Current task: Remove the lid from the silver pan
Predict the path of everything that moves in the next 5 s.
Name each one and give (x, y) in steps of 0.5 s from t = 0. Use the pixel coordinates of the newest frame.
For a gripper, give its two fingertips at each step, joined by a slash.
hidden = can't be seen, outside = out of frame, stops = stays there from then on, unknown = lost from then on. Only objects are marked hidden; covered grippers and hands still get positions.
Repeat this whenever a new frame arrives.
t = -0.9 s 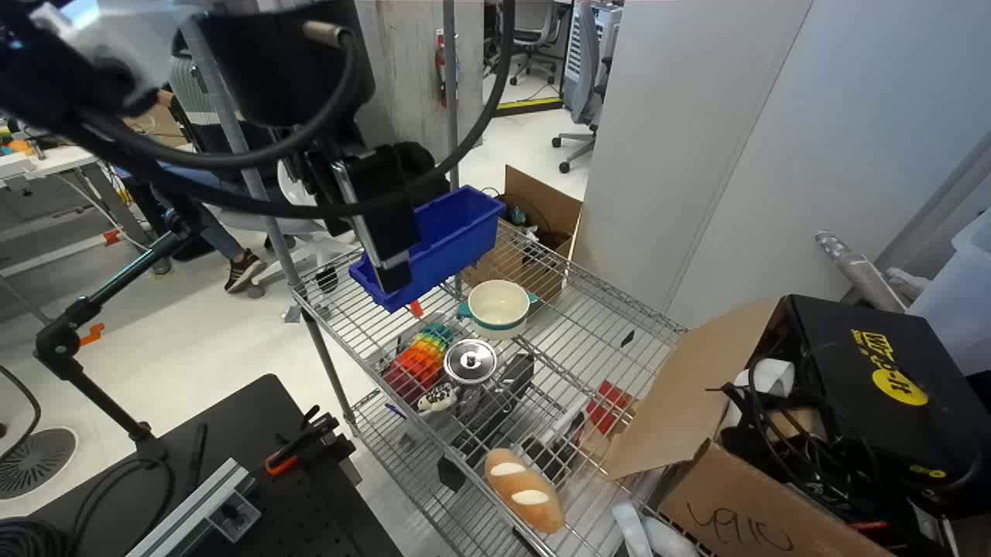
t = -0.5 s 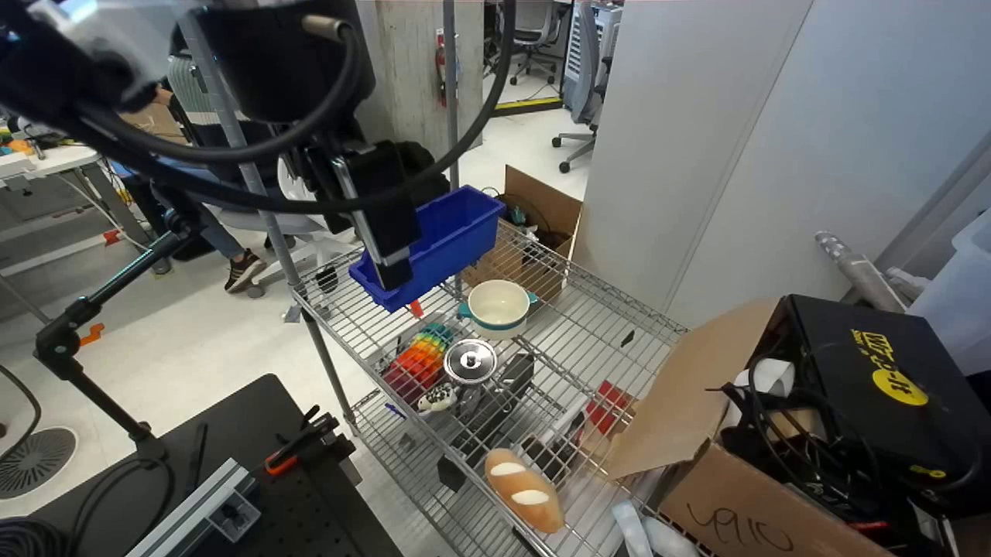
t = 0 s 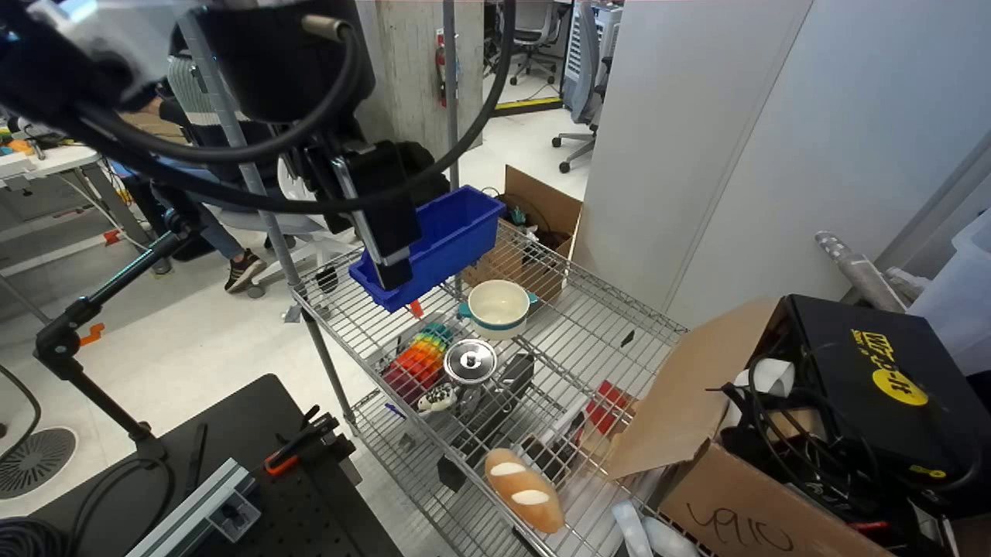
round silver lid with knob: (471, 360) (471, 360) (471, 360) (471, 360) (471, 360) (471, 360) (471, 360) (483, 356) (500, 350) (520, 347) (581, 382)
gripper: (395, 282)/(345, 232) (431, 282)/(382, 236) (466, 309)/(427, 266) (494, 350)/(460, 312) (502, 366)/(468, 335) (488, 368)/(455, 340) (485, 374)/(454, 347) (482, 365)/(467, 353) (481, 359)/(474, 354) (527, 346)/(519, 340) (589, 384)/(582, 376)

